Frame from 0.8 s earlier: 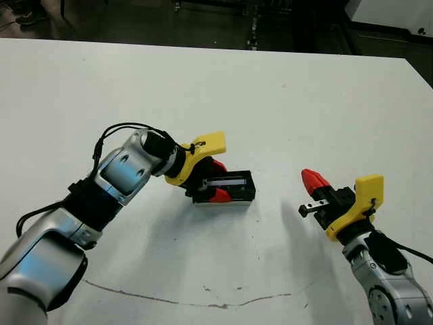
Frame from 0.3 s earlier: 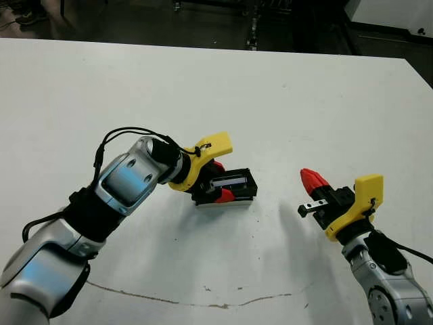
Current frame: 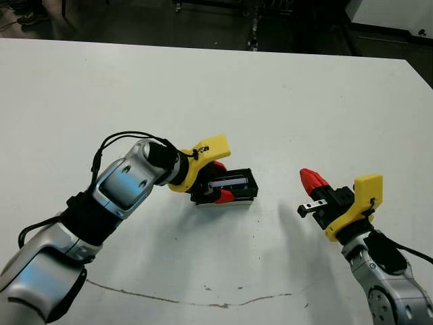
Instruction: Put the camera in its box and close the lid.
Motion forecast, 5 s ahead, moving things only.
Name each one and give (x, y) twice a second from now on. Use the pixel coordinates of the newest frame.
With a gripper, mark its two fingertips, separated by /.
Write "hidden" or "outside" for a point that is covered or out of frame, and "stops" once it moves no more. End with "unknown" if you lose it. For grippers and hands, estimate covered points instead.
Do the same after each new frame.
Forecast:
left gripper: (228, 172)/(235, 198) (232, 172)/(235, 199) (232, 176)/(232, 204) (232, 178)/(233, 211) (231, 180)/(234, 218) (227, 175)/(232, 215) (221, 169)/(230, 209) (214, 162)/(226, 203) (157, 119)/(178, 158) (141, 95)/(168, 132) (176, 101)/(202, 117)

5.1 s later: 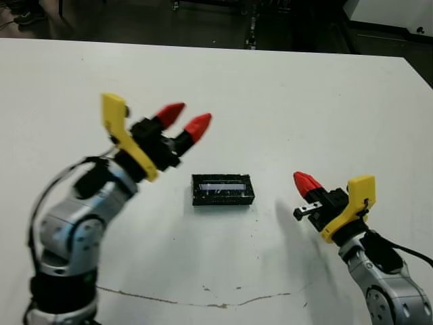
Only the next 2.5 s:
left gripper: (185, 104)/(211, 114) (228, 140)/(237, 146) (236, 175)/(239, 177) (235, 175)/(237, 177) (212, 174)/(215, 176) (143, 117)/(147, 120)

